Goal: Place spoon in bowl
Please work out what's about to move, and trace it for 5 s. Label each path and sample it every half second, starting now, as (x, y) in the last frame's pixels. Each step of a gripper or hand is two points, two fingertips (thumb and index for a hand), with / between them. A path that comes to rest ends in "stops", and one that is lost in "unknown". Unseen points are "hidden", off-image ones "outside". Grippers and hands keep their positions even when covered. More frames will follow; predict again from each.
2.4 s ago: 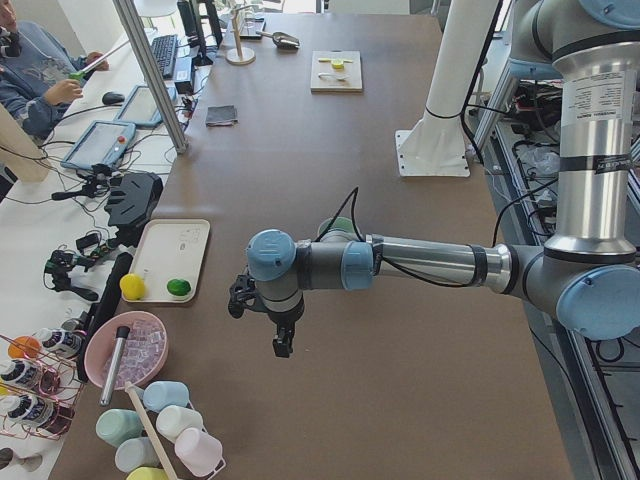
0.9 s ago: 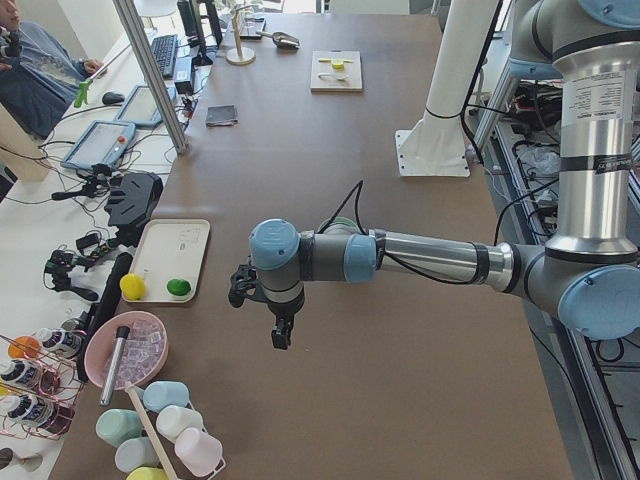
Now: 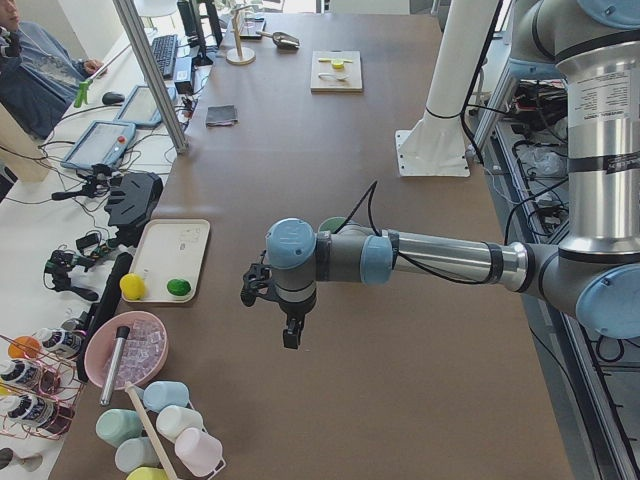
light green bowl: (339, 236) (339, 236) (339, 236) (339, 236) (339, 236) (339, 236) (339, 236) hidden hidden hidden (313, 143)
robot's left gripper: (295, 342)/(304, 306) (290, 322)/(299, 287) (291, 287)/(299, 255) (305, 263)/(313, 237) (320, 260)/(328, 237) (326, 268)/(334, 246) (331, 262)/(336, 250) (332, 245)/(333, 244) (318, 198)/(319, 197) (316, 161)/(316, 161) (310, 159)/(310, 158)
robot's right gripper: (326, 18)/(325, 11) (325, 17)/(324, 10) (324, 19)/(322, 13) (325, 21)/(322, 15) (325, 22)/(323, 17) (325, 23)/(323, 18) (325, 24)/(323, 18) (324, 24)/(322, 18) (314, 34)/(315, 29) (314, 50)/(315, 44) (319, 66)/(318, 60)

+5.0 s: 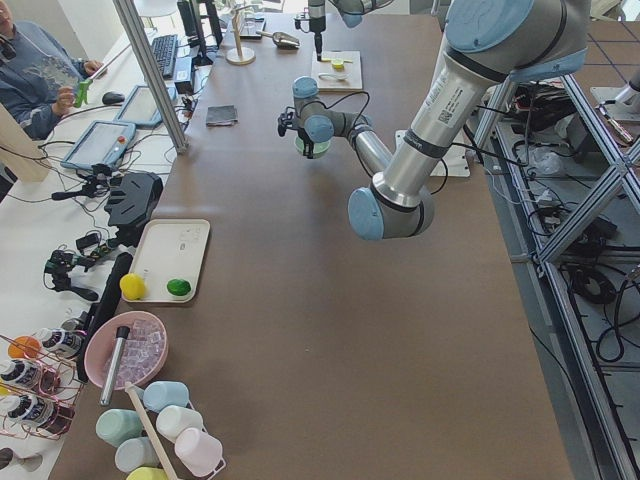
white spoon: (333, 76) (333, 76) (333, 76) (333, 76) (333, 76) (333, 74) (334, 72) (325, 79) (321, 100) (317, 121) (315, 137)
robot's left gripper: (310, 159)/(310, 158) (314, 159)/(315, 159) (318, 158)/(318, 157) (319, 158)/(319, 154) (317, 160)/(320, 146) (309, 163)/(313, 148) (295, 190)/(302, 172) (288, 240)/(300, 219) (286, 272)/(300, 250) stops
robot's right gripper: (319, 67)/(319, 60) (322, 75)/(323, 68) (323, 78)/(325, 71) (325, 81)/(326, 74) (327, 83)/(328, 77) (328, 81)/(328, 81) (326, 79)/(326, 78) (317, 84)/(317, 83) (314, 105)/(314, 105) (305, 130)/(306, 129) (304, 138)/(305, 136)

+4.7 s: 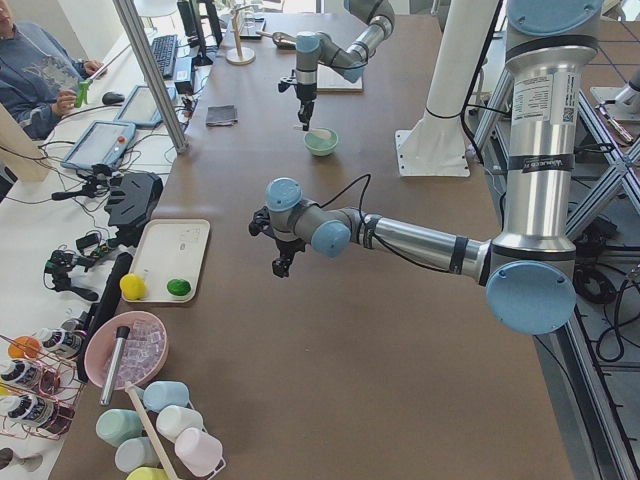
hand on the right: (97, 64)/(106, 68) (97, 64)/(106, 68) (97, 64)/(106, 68) (97, 64)/(106, 68) (97, 64)/(106, 68) (97, 64)/(106, 68) (97, 64)/(106, 68) (97, 64)/(106, 68) (74, 50)/(78, 50) (50, 36)/(49, 31) (25, 22)/(19, 12)
robot's left gripper: (286, 275)/(301, 253) (285, 273)/(300, 251) (281, 277)/(296, 253) (272, 295)/(286, 267) (274, 317)/(288, 286) (281, 327)/(294, 295) (294, 340)/(306, 307) (295, 342)/(306, 308) (293, 338)/(304, 304) (289, 331)/(302, 298) (289, 325)/(302, 292)
robot's right gripper: (304, 136)/(304, 135) (302, 137)/(306, 132) (299, 99)/(305, 92) (299, 59)/(300, 52) (309, 32)/(307, 24) (317, 23)/(313, 16) (318, 22)/(313, 15) (319, 21)/(315, 14) (321, 21)/(317, 14) stops

